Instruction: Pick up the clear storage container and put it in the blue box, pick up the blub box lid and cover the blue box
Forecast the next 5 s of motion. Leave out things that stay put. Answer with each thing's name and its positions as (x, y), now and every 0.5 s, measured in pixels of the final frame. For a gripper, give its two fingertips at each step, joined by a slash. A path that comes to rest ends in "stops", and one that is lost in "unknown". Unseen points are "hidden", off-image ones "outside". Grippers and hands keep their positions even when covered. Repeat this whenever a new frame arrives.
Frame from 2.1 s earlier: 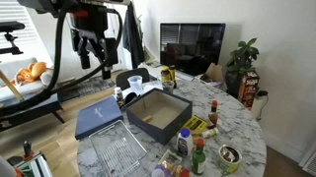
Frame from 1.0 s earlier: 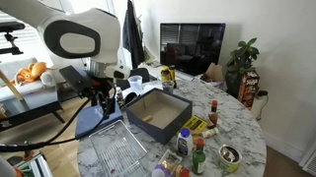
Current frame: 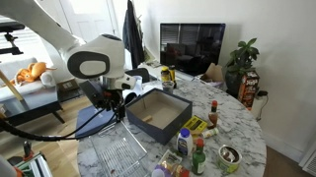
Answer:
clear plastic storage container: (118, 150) (118, 150) (118, 151) (120, 154) (116, 152) (112, 136) (119, 114) (135, 104) (150, 95) (156, 105) (158, 110)
gripper: (119, 122)/(109, 112) (122, 134)/(113, 124) (122, 138)/(116, 130) (120, 135)/(119, 134) (118, 133)/(117, 132) (108, 120)/(108, 120) (108, 89)/(108, 89) (122, 80)/(122, 80) (139, 82)/(138, 82) (144, 89)/(144, 89) (145, 95)/(144, 95)

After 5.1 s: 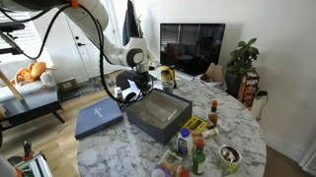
gripper: (145, 96)/(144, 96) (145, 89)/(138, 86) (123, 94)/(114, 88) (105, 115)/(96, 106) (105, 115)/(96, 106) (111, 120)/(100, 111) (116, 123)/(104, 114) (120, 126)/(110, 117) (120, 123)/(111, 113) stops

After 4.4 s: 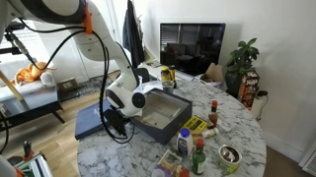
blue box lid: (98, 116) (97, 116) (96, 117) (96, 117) (96, 116) (95, 116) (93, 115) (90, 117) (82, 116) (79, 112) (78, 102)
gripper: (120, 121)/(112, 112) (120, 121)/(112, 112) (120, 122)/(112, 113) (120, 123)/(111, 112) (116, 120)/(109, 111) (113, 116)/(109, 111) (108, 110)/(107, 108) (104, 107)/(104, 107) (99, 104)/(99, 104) (93, 96)/(93, 96) (92, 81)/(92, 81)

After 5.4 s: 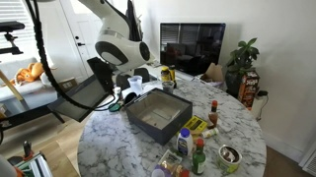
blue box lid: (80, 98) (97, 71) (113, 69) (128, 70) (133, 72) (138, 73) (141, 75) (143, 76) (145, 77) stops
gripper: (94, 77)/(94, 77) (111, 48)/(111, 48) (132, 48)/(132, 48) (141, 49)/(141, 49) (146, 49)/(146, 49) (153, 52)/(153, 52) (155, 53)/(155, 53) (157, 53)/(157, 53) (159, 53)/(159, 53) stops

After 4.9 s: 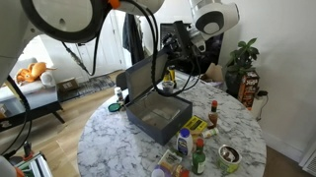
blue box lid: (146, 76) (147, 79) (136, 85) (137, 86) (138, 86) (139, 87) stops
gripper: (161, 54)/(161, 54) (162, 58)/(160, 52) (166, 62)/(160, 48) (171, 62)/(162, 48) (174, 62)/(164, 49) (185, 54)/(170, 46) (179, 64)/(165, 56) (178, 65)/(164, 57) (172, 61)/(158, 53) (161, 70)/(147, 62) (156, 73)/(148, 69)

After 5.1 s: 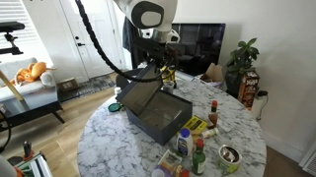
blue box lid: (141, 89) (144, 82) (140, 78) (136, 74) (139, 75) (139, 73) (141, 77) (146, 84) (153, 88) (158, 94) (160, 104)
gripper: (156, 73)/(149, 69) (151, 63)/(151, 63) (145, 55)/(145, 55) (143, 52)/(143, 52) (146, 54)/(146, 54) (149, 49)/(149, 49) (151, 56)/(151, 56) (156, 65)/(156, 65) (170, 74)/(168, 72) (182, 85)/(171, 78) (188, 92)/(173, 83)

